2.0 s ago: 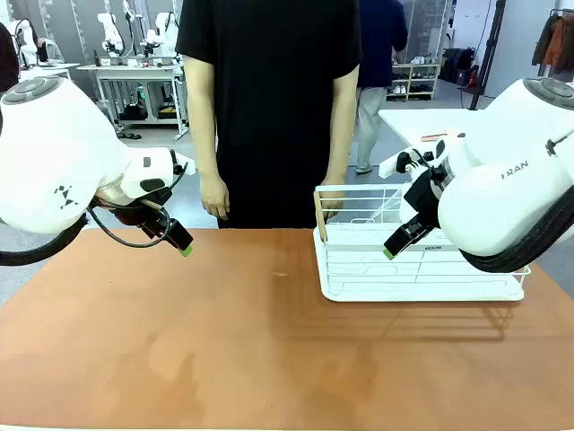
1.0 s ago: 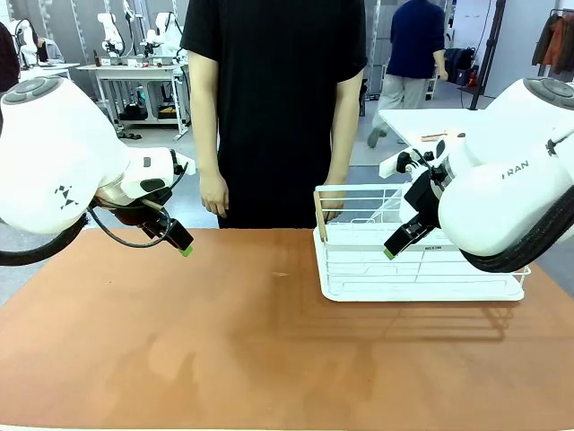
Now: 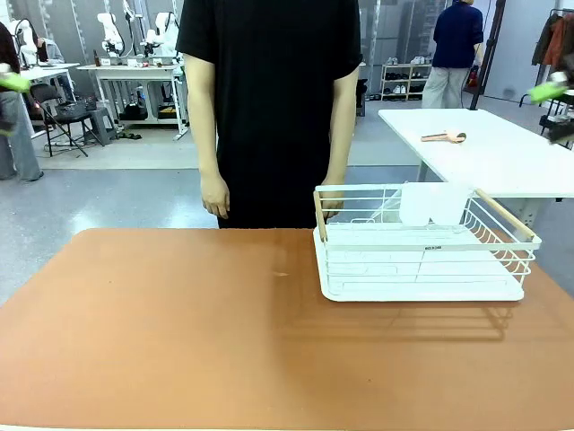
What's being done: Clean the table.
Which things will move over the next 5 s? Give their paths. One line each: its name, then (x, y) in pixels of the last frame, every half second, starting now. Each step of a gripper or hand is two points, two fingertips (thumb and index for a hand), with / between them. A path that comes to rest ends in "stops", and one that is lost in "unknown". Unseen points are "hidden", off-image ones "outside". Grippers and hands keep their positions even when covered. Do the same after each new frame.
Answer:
pink-handled lint roller: (446, 137) (446, 137) (446, 137) (446, 137) (446, 137) (446, 137) (446, 137) (442, 132) (438, 124) (430, 120) (406, 125)
hand on the left: (229, 210)/(227, 218) (230, 210)/(228, 218) (232, 209)/(231, 217) (234, 210)/(232, 218) (233, 210)/(231, 219) (251, 216)/(248, 224) (274, 224)/(268, 231) (304, 215)/(297, 223) (336, 203)/(328, 211) (369, 183)/(362, 195) (407, 133)/(408, 161)
hand on the right: (321, 209)/(325, 218) (321, 208)/(325, 217) (322, 208)/(326, 216) (324, 209)/(326, 217) (324, 209)/(326, 217) (341, 186)/(345, 193) (362, 157)/(369, 163) (386, 143)/(392, 149) (410, 133)/(414, 140) (425, 126)/(427, 133) (403, 126)/(405, 136)
robot's left gripper: (29, 95)/(18, 132) outside outside outside stops
robot's right gripper: (542, 140)/(529, 101) outside outside outside stops

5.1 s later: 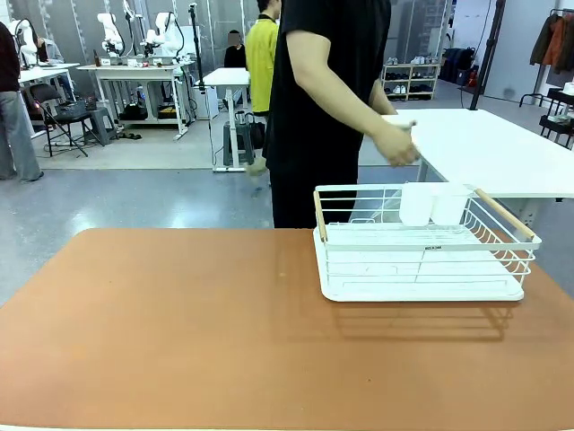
pink-handled lint roller: (401, 127) (340, 121) (300, 128) (338, 132) (385, 134) (423, 137) (421, 140) (417, 140) (416, 140) (419, 140) (424, 140)
hand on the left: (414, 123)/(417, 154) (368, 119)/(368, 134) (291, 123)/(295, 133) (272, 147)/(273, 156) (252, 177)/(249, 184) (239, 205)/(233, 211) (246, 219)/(243, 226) (230, 217)/(228, 224) (227, 219)/(225, 228) stops
hand on the right: (399, 127)/(401, 136) (366, 115)/(364, 129) (311, 105)/(308, 117) (346, 109)/(341, 124) (392, 118)/(385, 135) (427, 126)/(419, 145) (423, 129)/(417, 148) (418, 129)/(411, 148) (417, 128)/(410, 147) (420, 129)/(413, 147) (424, 129)/(418, 148)
robot's right gripper: outside outside outside outside outside outside outside (513, 143)/(490, 90) (472, 149)/(453, 99) (458, 156)/(441, 107) (449, 151)/(438, 118)

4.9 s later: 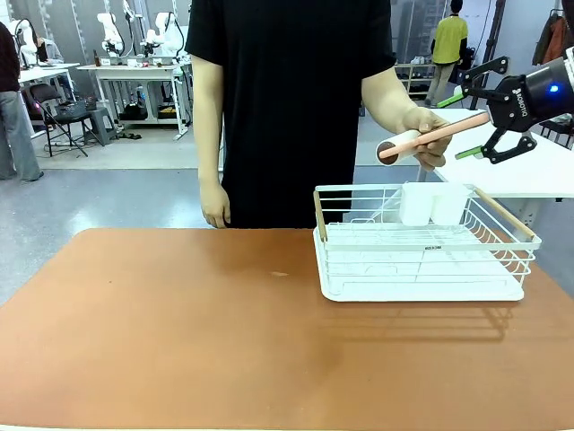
white wire dish rack: (424, 244) (424, 244) (424, 244) (424, 244) (424, 244) (424, 244) (424, 244) (407, 234) (390, 223) (372, 213) (321, 187)
hand on the left: (230, 222)/(224, 230) (230, 222)/(224, 230) (229, 222)/(224, 230) (229, 222)/(224, 230) (233, 224)/(227, 231) (237, 225)/(230, 233) (271, 215)/(271, 224) (277, 209)/(273, 223) (284, 202)/(276, 221) (291, 196)/(278, 219) (252, 176)/(240, 192)
hand on the right: (424, 129)/(418, 148) (426, 129)/(418, 148) (428, 130)/(421, 149) (421, 134)/(414, 153) (386, 155)/(376, 174) (351, 176)/(338, 195) (425, 187)/(436, 200) (428, 190)/(438, 205) (431, 194)/(441, 209) (434, 198)/(443, 214) (389, 183)/(400, 199)
robot's right gripper: (451, 153)/(438, 115) (444, 142)/(440, 128) stops

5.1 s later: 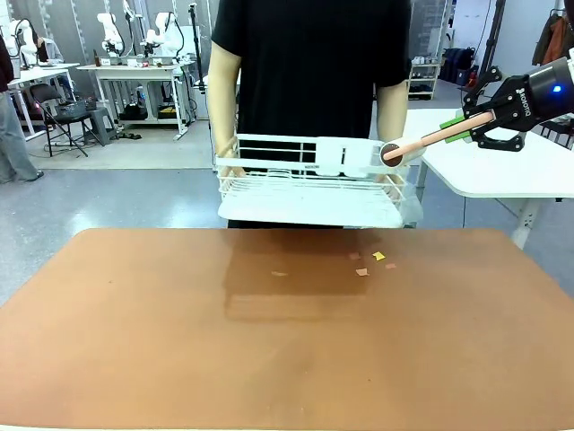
pink-handled lint roller: (428, 141) (428, 141) (428, 141) (432, 143) (458, 160) (454, 195) (438, 211) (434, 219) (428, 236) (424, 241) (420, 247)
white wire dish rack: (310, 182) (271, 165) (245, 151) (262, 151) stops
hand on the left: (244, 172)/(232, 187) (214, 155)/(202, 170) (193, 143)/(182, 157) (211, 146)/(199, 158) (217, 147)/(205, 160) (215, 148)/(203, 162) stops
hand on the right: (380, 180)/(392, 197) (339, 162)/(351, 180) (311, 147)/(321, 167) (327, 147)/(339, 166) (333, 150)/(345, 168) stops
robot's right gripper: (446, 140)/(442, 129) (446, 140)/(442, 129) (446, 140)/(442, 129) (446, 140)/(442, 129) (485, 150)/(476, 142) (467, 187)/(459, 184) (449, 203)/(442, 199) (451, 203)/(444, 199) (445, 226)/(440, 222) (444, 227)/(439, 222) (439, 238)/(434, 233)

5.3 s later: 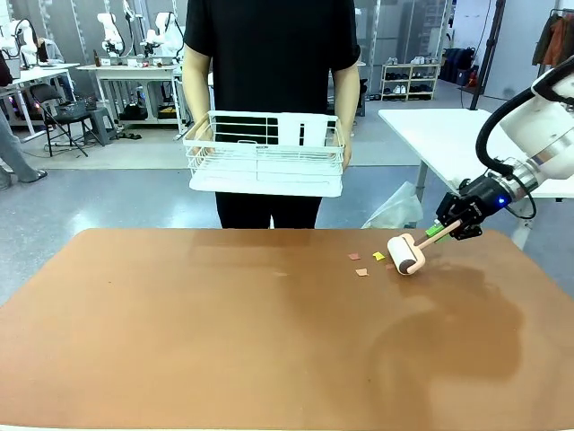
pink-handled lint roller: (417, 250) (370, 252) (332, 254) (328, 244) (340, 228) (352, 211) (402, 211) (477, 223) stops
white wire dish rack: (265, 154) (268, 156) (269, 156) (269, 156) (270, 157) (271, 157) (273, 158) (277, 159) (284, 159) (295, 161) (291, 173)
pink paper scrap: (390, 266) hidden hidden hidden hidden hidden hidden (467, 232) stops
hand on the left: (213, 150)/(202, 163) (214, 151)/(203, 164) (214, 152)/(204, 164) (214, 152)/(204, 164) (214, 152)/(204, 165) (214, 153)/(204, 165) (216, 153)/(205, 166) (219, 154)/(207, 167) (225, 154)/(214, 167) (234, 155)/(223, 168) (231, 163)/(220, 177)
hand on the right: (333, 151)/(344, 170) (335, 151)/(346, 168) (335, 152)/(346, 168) (336, 152)/(347, 168) (336, 152)/(347, 168) (337, 153)/(348, 169) (340, 153)/(350, 169) (344, 154)/(354, 170) (350, 154)/(360, 170) (361, 155)/(371, 171) (361, 162)/(371, 177)
robot's right gripper: (434, 241)/(429, 236) (395, 246)/(391, 240) (342, 250)/(338, 243) (335, 250)/(331, 243) (336, 240)/(332, 234) (357, 203)/(353, 196) (435, 194)/(428, 188) (496, 206)/(485, 203) stops

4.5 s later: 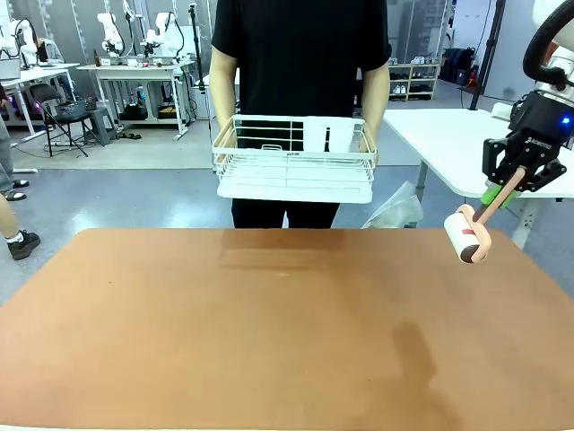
pink-handled lint roller: (477, 223) (477, 223) (477, 223) (477, 223) (477, 223) (477, 223) (477, 223) (474, 219) (472, 214) (469, 210) (460, 227)
white wire dish rack: (295, 161) (291, 173) (284, 203) (282, 232) (281, 244) stops
yellow paper scrap: hidden hidden hidden hidden hidden hidden hidden hidden hidden (480, 216) (470, 233)
hand on the left: (234, 155)/(223, 168) (231, 163)/(220, 177) (215, 187)/(205, 204) (200, 213)/(189, 229) (194, 217)/(181, 231) (180, 222)/(170, 228) (236, 201)/(231, 208) (231, 206)/(225, 214) (226, 211)/(219, 220) (221, 216)/(213, 225) (225, 218)/(219, 227)
hand on the right: (361, 155)/(371, 171) (361, 162)/(371, 177) (363, 186)/(372, 203) (371, 211)/(380, 227) (377, 219)/(387, 236) (381, 216)/(388, 228) (368, 204)/(372, 214) (355, 205)/(359, 215) (341, 207)/(345, 217) (328, 208)/(332, 218) (333, 209)/(337, 219)
robot's right gripper: (497, 207)/(487, 203) (497, 207)/(486, 203) (497, 207)/(486, 203) (497, 207)/(486, 203) (497, 207)/(486, 203) (497, 207)/(486, 203) (497, 207)/(486, 203) (497, 207)/(487, 203) (491, 195)/(481, 190) (485, 199)/(478, 193) (471, 218)/(467, 211)

